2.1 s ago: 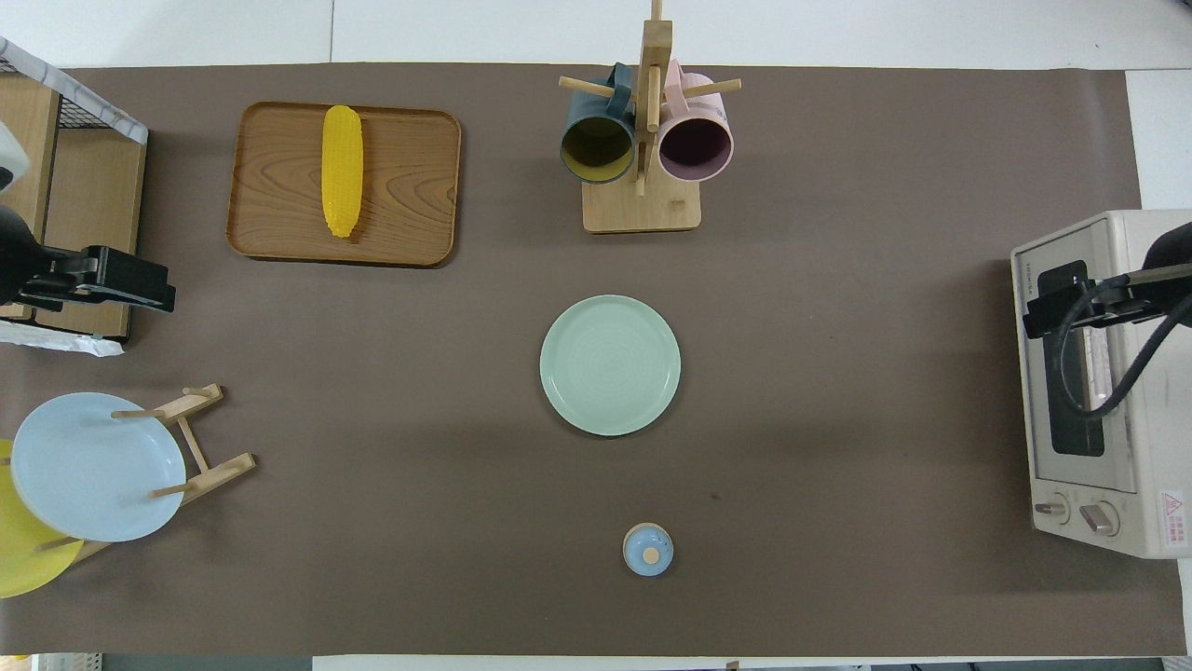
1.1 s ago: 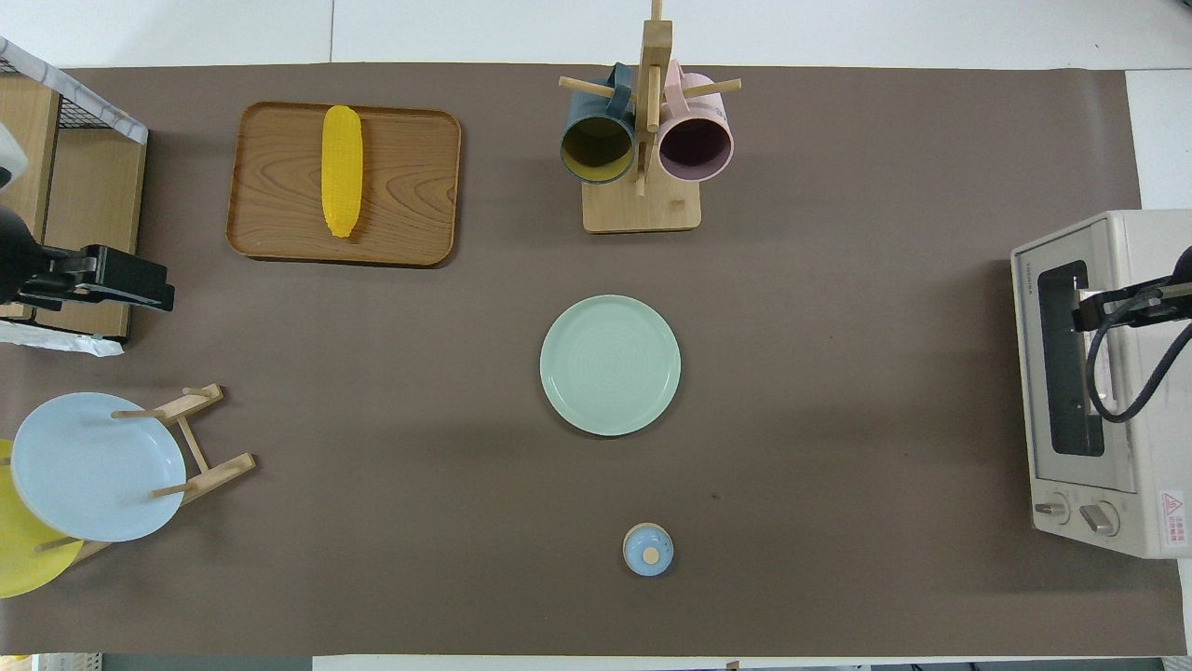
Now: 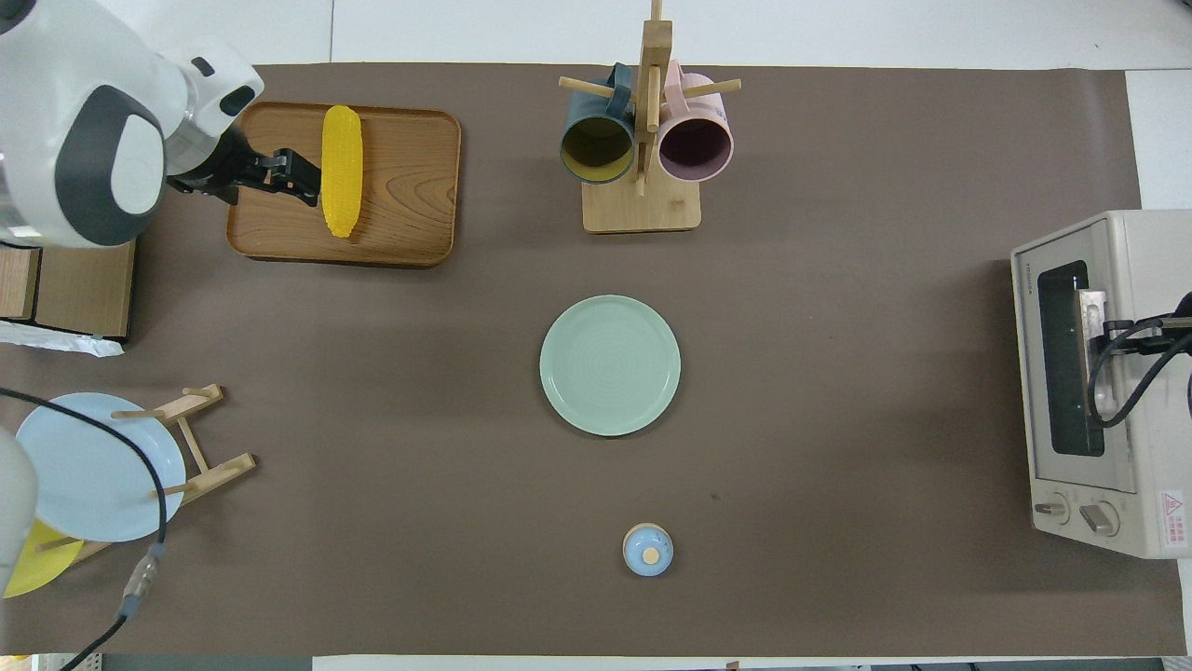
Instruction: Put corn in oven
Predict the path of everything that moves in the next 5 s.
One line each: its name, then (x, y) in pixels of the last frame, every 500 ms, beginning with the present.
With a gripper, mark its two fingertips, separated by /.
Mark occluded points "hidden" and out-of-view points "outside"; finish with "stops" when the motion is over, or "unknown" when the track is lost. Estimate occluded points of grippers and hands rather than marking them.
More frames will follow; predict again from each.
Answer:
yellow corn cob: (341, 170) (341, 170) (341, 170) (341, 170) (341, 174) (411, 240) (578, 371) (622, 384) (624, 375) stops
toaster oven door with glass window: (1071, 354) (1037, 357) (1001, 360) (984, 363) (967, 365) stops
robot's left gripper: (307, 193)/(232, 192) (345, 143)/(279, 142) (363, 160)/(301, 159) (357, 156)/(320, 155) (361, 150)/(323, 151) (422, 237)/(377, 241) (601, 344)/(558, 349) (639, 358)/(601, 362) (635, 352)/(589, 356) (511, 266)/(438, 282) (279, 233)/(193, 239)
robot's right gripper: (1104, 343)/(1103, 343) (1027, 334)/(1027, 334) (937, 331)/(936, 331) (916, 330)/(916, 330) (888, 338)/(887, 338) (888, 332)/(871, 332) (919, 326)/(853, 326) (917, 321)/(851, 322) (905, 307)/(838, 311) (861, 283)/(786, 287) (613, 314)/(541, 319)

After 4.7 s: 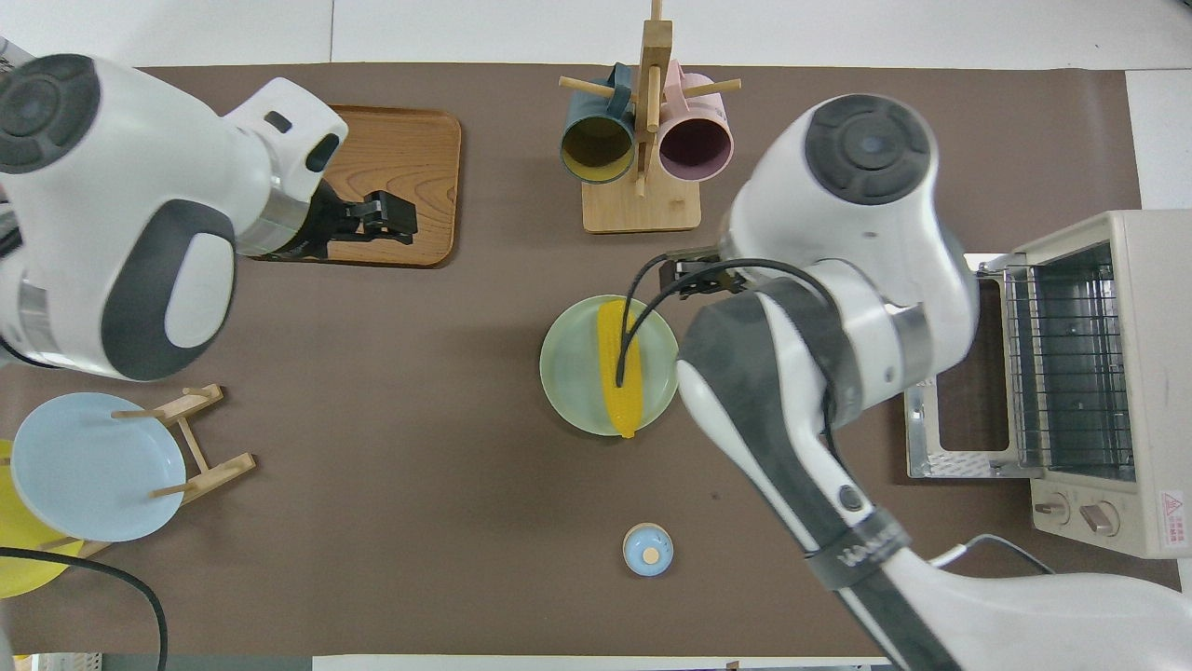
yellow corn cob: (620, 367) (620, 367) (620, 367) (624, 366) (630, 365) (692, 339) (830, 318) (973, 340) (1049, 352) hidden hidden
light green plate: (611, 365) (611, 365) (611, 365) (615, 364) (621, 363) (676, 339) (824, 321) (961, 343) (1034, 354) hidden hidden
robot's left gripper: (397, 228)/(320, 243) (218, 261)/(123, 264) (174, 304)/(73, 307) (177, 299)/(79, 303) stops
robot's right gripper: (761, 284)/(682, 289) (585, 330)/(520, 335) (579, 345)/(537, 348) (573, 353)/(531, 355) (559, 370)/(553, 370) (614, 342)/(612, 342) (751, 309)/(748, 309) (931, 323)/(928, 323) (971, 344)/(969, 344) (1001, 356)/(998, 356) (1013, 359)/(988, 359)

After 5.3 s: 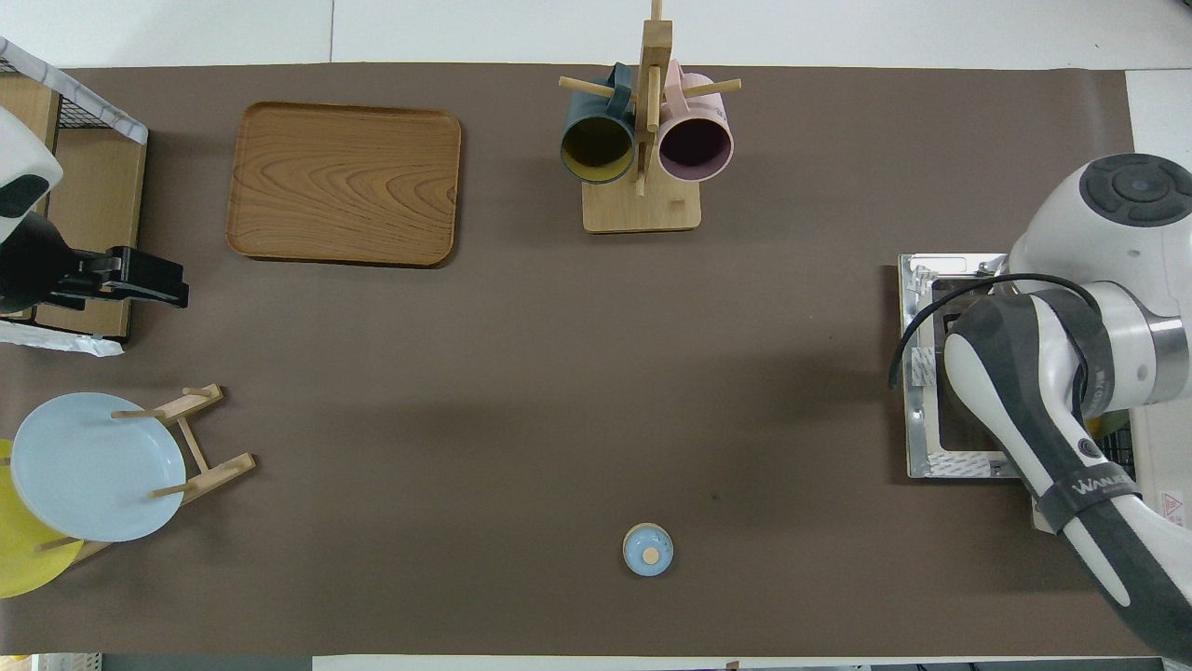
light green plate: hidden (1071, 371) (1071, 371) (1071, 371) (1077, 371) (1123, 366) stops
toaster oven door with glass window: (967, 365) (967, 365) (967, 365) (967, 365) (979, 363) (1058, 355) (1071, 354) stops
robot's right gripper: (998, 348)/(975, 349) (914, 340)/(913, 340) (890, 364)/(889, 364) (892, 364)/(891, 364) (942, 357)/(941, 357) (1100, 351)/(1100, 351) (1128, 328)/(1105, 330) (1139, 319)/(1094, 326) (1157, 311)/(1057, 327) (1145, 305)/(1046, 323) (1128, 295)/(1026, 311)

